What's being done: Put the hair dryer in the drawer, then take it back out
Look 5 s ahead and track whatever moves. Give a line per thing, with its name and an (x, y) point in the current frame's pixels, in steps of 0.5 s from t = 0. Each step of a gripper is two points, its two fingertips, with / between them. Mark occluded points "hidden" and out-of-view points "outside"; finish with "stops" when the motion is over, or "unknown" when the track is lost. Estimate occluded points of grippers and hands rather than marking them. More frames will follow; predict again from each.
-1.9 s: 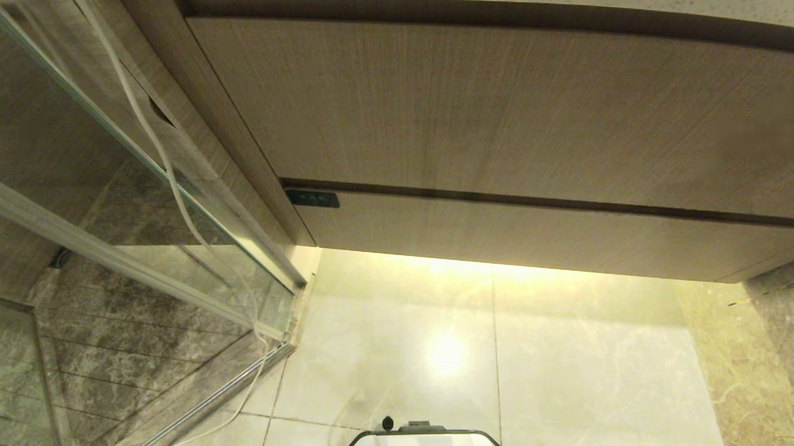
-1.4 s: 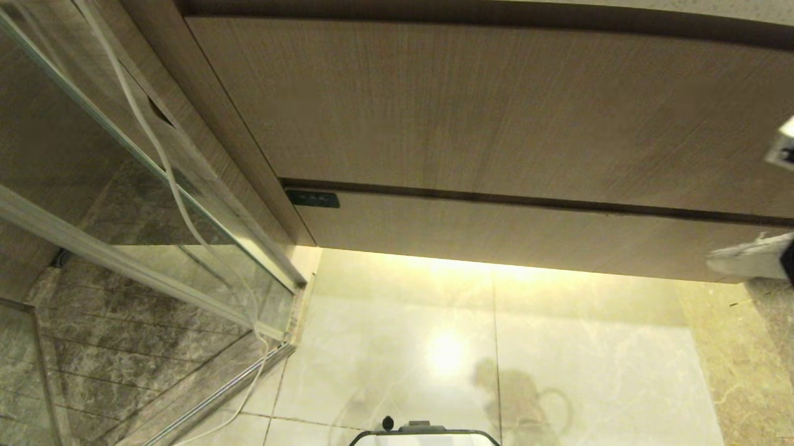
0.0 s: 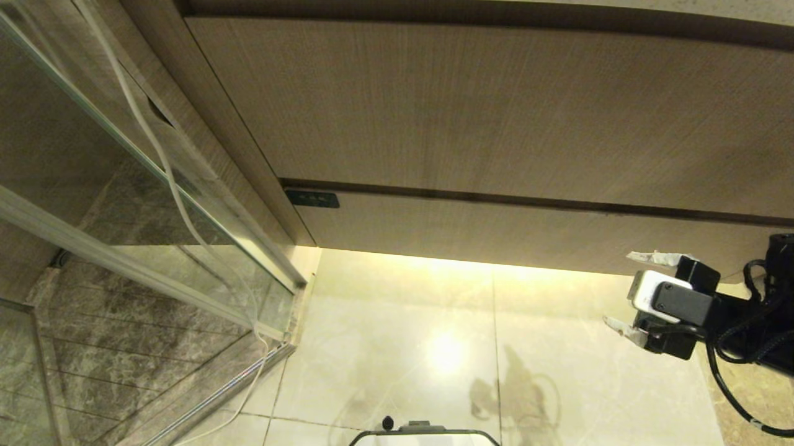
robot's right gripper: (604, 322)/(627, 261) (582, 299)/(609, 237) (580, 298)/(602, 235) (576, 282)/(596, 225) (570, 272)/(589, 217) (567, 265)/(586, 212) (565, 263)/(583, 210) (560, 258)/(579, 206) (566, 264)/(583, 213) (581, 278)/(594, 226) (586, 285)/(599, 231)

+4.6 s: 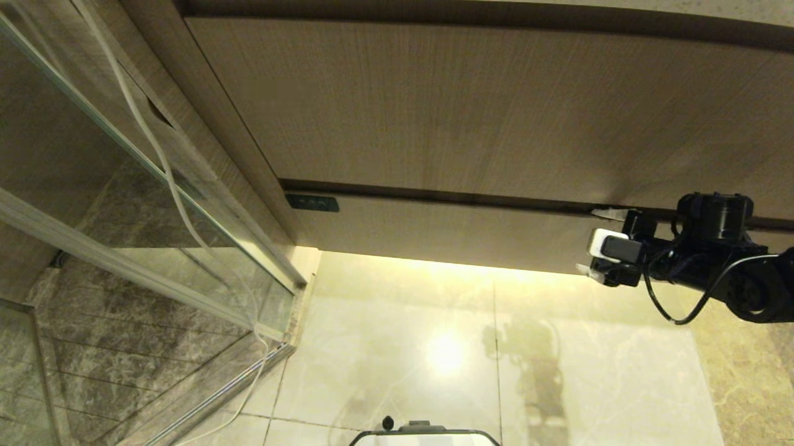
wide wooden drawer: (527, 239) (527, 243) (527, 251) (526, 261) (526, 261) (526, 262) (526, 267) (526, 275) (527, 285) (528, 296) (529, 305)
white hair dryer: hidden hidden hidden (651, 224) (651, 223) (654, 226) (660, 233) (669, 247) (676, 261) (682, 276) (687, 289)
robot's right gripper: (582, 280)/(596, 227) (586, 286)/(599, 232) (592, 297)/(603, 242) (602, 297)/(612, 242) (608, 302)/(618, 246) (626, 306)/(639, 247) (646, 288)/(679, 233) (726, 318)/(789, 279) outside outside outside

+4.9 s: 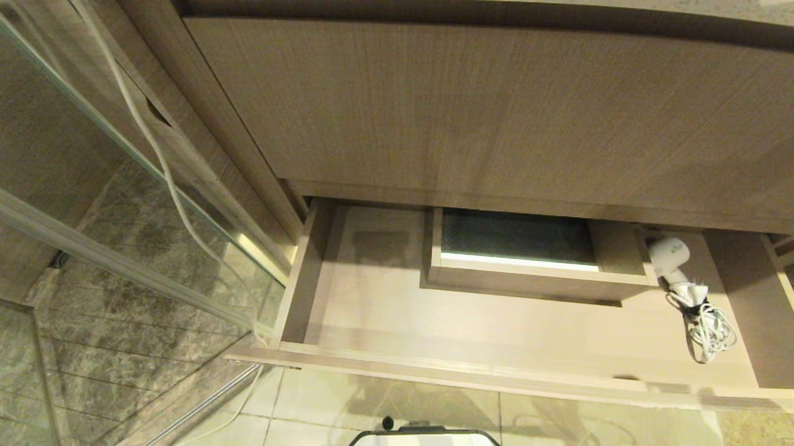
robot's right gripper: outside outside outside outside (739, 306)/(774, 298) (723, 319)/(768, 306) (711, 327)/(750, 310) (703, 332)/(740, 312) (690, 328)/(726, 308) (680, 324)/(714, 305) (676, 325)/(710, 306)

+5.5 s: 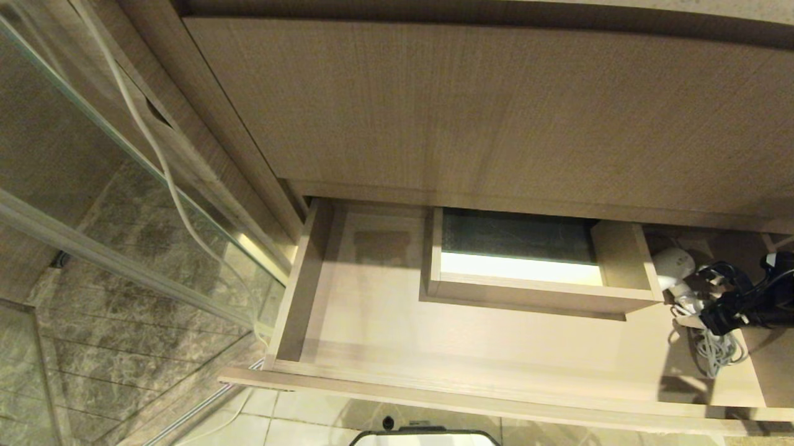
white hair dryer: (691, 299) (693, 296) (699, 293) (705, 289) (712, 285) (719, 279) (727, 279) (736, 277) (747, 265) (759, 267) (775, 265)
robot's right gripper: (678, 323)/(704, 308) (686, 317)/(702, 308) (693, 313)/(709, 304) (709, 308)/(725, 299) (724, 306)/(742, 296) (743, 308)/(762, 297) (761, 315)/(783, 302) (783, 321)/outside outside outside outside

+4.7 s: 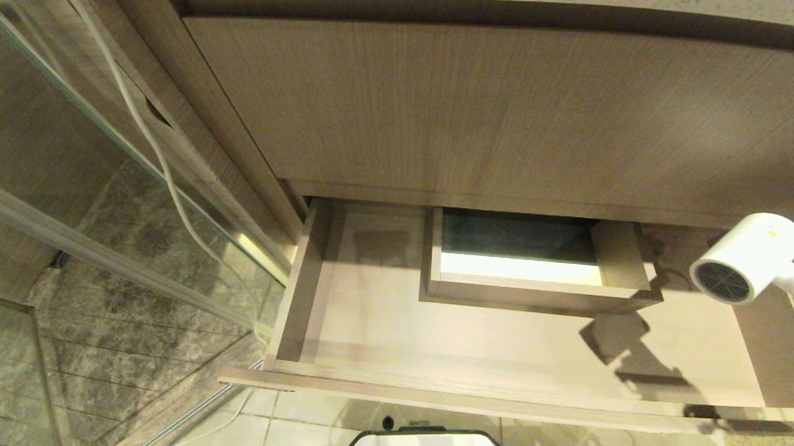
wide wooden drawer: (530, 315) (530, 315) (530, 315) (529, 318) (521, 325) (513, 332) (505, 337) (502, 342) (504, 354) (505, 374) (505, 374)
white hair dryer: (763, 268) (779, 262) (786, 253) (790, 250) (788, 250) (789, 249) (792, 245) (793, 237) (793, 227) (791, 223) (787, 202)

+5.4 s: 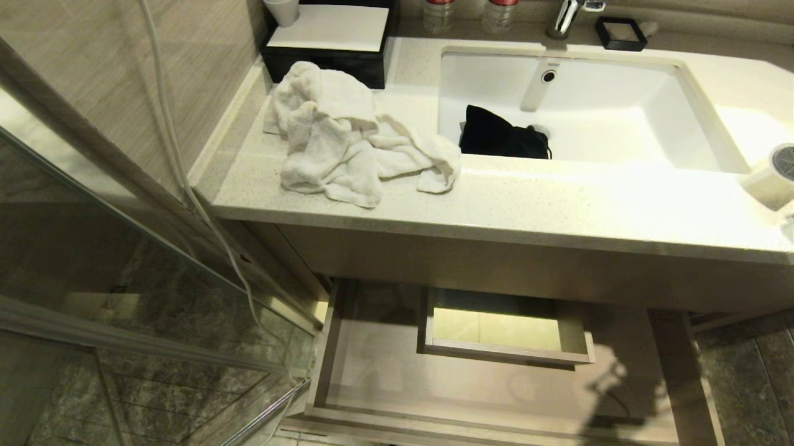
wide wooden drawer: (505, 374) (505, 374) (505, 374) (505, 374) (505, 374) (505, 374) (504, 368) (501, 342) (499, 312) (499, 299) (500, 294)
white hair dryer: (784, 185) (787, 178) (791, 172) (793, 167) (793, 167) (793, 167) (791, 161) (776, 133) (756, 100) (757, 73) (762, 58)

